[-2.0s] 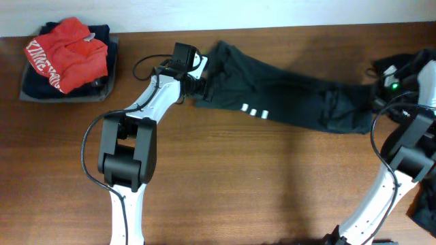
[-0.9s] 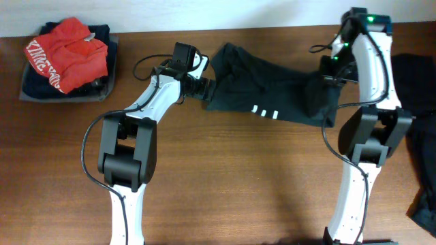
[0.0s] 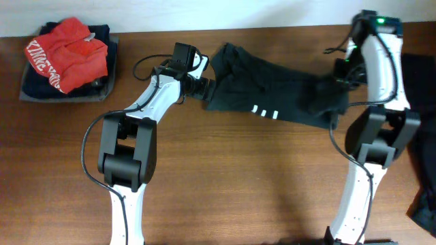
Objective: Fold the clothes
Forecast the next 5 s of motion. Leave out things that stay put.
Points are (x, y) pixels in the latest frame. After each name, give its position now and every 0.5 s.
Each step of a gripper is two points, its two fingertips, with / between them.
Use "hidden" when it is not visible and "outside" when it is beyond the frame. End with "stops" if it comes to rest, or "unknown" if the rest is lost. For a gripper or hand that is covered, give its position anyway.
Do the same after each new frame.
robot's right gripper: (341, 90)/(341, 90) (351, 91)/(351, 92) (316, 84)/(323, 84) (278, 90)/(302, 89) (297, 56)/(312, 59) (295, 70)/(295, 70) (294, 75)/(294, 75) (309, 59)/(310, 59) (297, 84)/(297, 84) (281, 109)/(282, 109) (306, 69)/(308, 71)

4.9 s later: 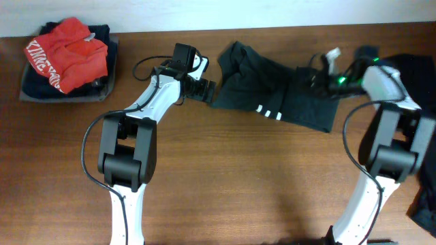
robot's left gripper: (185, 86)/(211, 92) (185, 86)/(211, 93) (185, 86)/(211, 93) (185, 86)/(211, 93) (188, 87)/(213, 94) (188, 88)/(214, 94) (188, 88)/(214, 94) (188, 88)/(214, 94) (188, 87)/(214, 94) (195, 71)/(219, 78) (199, 67)/(219, 70)
robot's right gripper: (297, 83)/(299, 85) (304, 70)/(306, 72) (300, 76)/(302, 78) (333, 56)/(333, 59) (320, 79)/(321, 83) (317, 86)/(317, 90) (306, 74)/(306, 77) (287, 102)/(292, 107) (297, 84)/(300, 89) (305, 97)/(320, 107) (292, 102)/(309, 110)

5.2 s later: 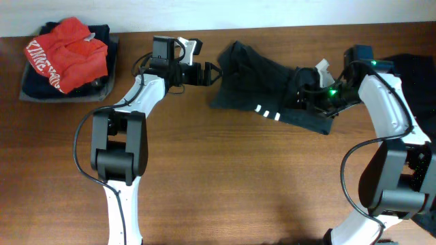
dark Nike T-shirt: (272, 90) (272, 90) (272, 90) (274, 90) (265, 92) (253, 93) (252, 94) (253, 94) (255, 92) (264, 92) (270, 93)
robot's left gripper: (202, 71)/(222, 72) (216, 79)/(237, 82) (216, 83)/(234, 84) (233, 90)/(238, 91) (225, 93)/(225, 93) (211, 104)/(211, 104) (210, 107)/(232, 94) (200, 104)/(223, 90) (196, 102)/(218, 88) (190, 93)/(214, 83) (196, 92)/(219, 82)
robot's right gripper: (285, 104)/(302, 110) (282, 105)/(299, 111) (284, 105)/(300, 110) (284, 105)/(300, 110) (284, 105)/(301, 110) (284, 103)/(301, 108) (291, 91)/(297, 93) (288, 102)/(288, 102) (292, 97)/(292, 97) (300, 93)/(305, 95) (299, 69)/(327, 79)

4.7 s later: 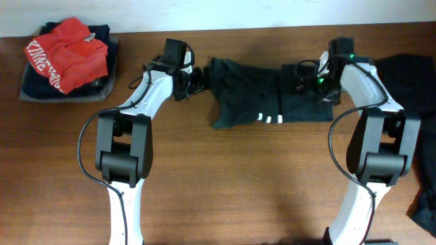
dark Nike T-shirt: (269, 93) (270, 93) (271, 94) (272, 95) (259, 94) (218, 93) (207, 93) (215, 92) (223, 92) (233, 93) (240, 94)
robot's left gripper: (190, 93)/(214, 83) (213, 91)/(235, 83) (220, 93)/(241, 86) (235, 95)/(235, 95) (215, 93)/(215, 93) (174, 97)/(174, 97) (167, 76)/(167, 76) (196, 73)/(196, 73) (219, 73)/(219, 73) (237, 75)/(237, 75) (248, 76)/(250, 77)
robot's right gripper: (296, 90)/(321, 97) (297, 72)/(324, 82) (291, 98)/(318, 106) (290, 104)/(316, 113) (289, 103)/(315, 113) (289, 99)/(315, 108) (286, 102)/(311, 112) (259, 99)/(283, 107) (258, 101)/(277, 108) stops

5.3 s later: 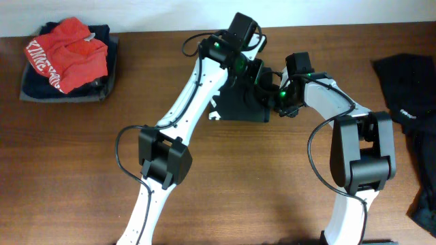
robot's left gripper: (253, 73)/(254, 74) (249, 72)/(260, 75) (155, 51)/(184, 48) (120, 61)/(150, 53) (122, 65)/(151, 57) (125, 70)/(154, 63) stops
robot's right gripper: (259, 102)/(275, 109) (259, 101)/(279, 110) (279, 93)/(298, 102) (233, 64)/(256, 61) (216, 78)/(238, 72) (216, 78)/(238, 73) (226, 75)/(239, 72) (244, 71)/(245, 71) (268, 57)/(268, 57) (269, 62)/(295, 59) (254, 88)/(280, 88)

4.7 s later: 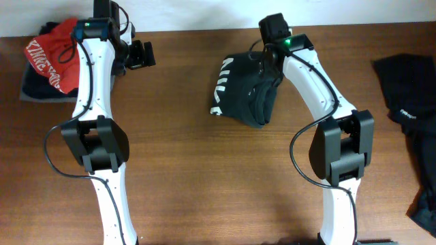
dark Nike T-shirt: (247, 88) (247, 88) (247, 88) (247, 88) (251, 88) (258, 86) (262, 86) (264, 86) (267, 86) (269, 86) (261, 81)
robot's left gripper: (125, 71)/(154, 63) (125, 71)/(154, 64) (125, 73)/(154, 65) (125, 73)/(154, 65) (125, 73)/(154, 65) (125, 73)/(154, 65) (131, 76)/(159, 68) (189, 79)/(214, 74) (236, 102)/(258, 96) (245, 93)/(263, 86) (247, 91)/(248, 90)
robot's right gripper: (270, 71)/(297, 68) (245, 92)/(268, 93) (245, 103)/(265, 105) (250, 106)/(264, 107) (266, 105)/(269, 105) (279, 96)/(281, 96) (278, 92)/(308, 92) (303, 84)/(330, 95) (310, 87)/(336, 99) (310, 89)/(335, 101) (310, 90)/(335, 102)

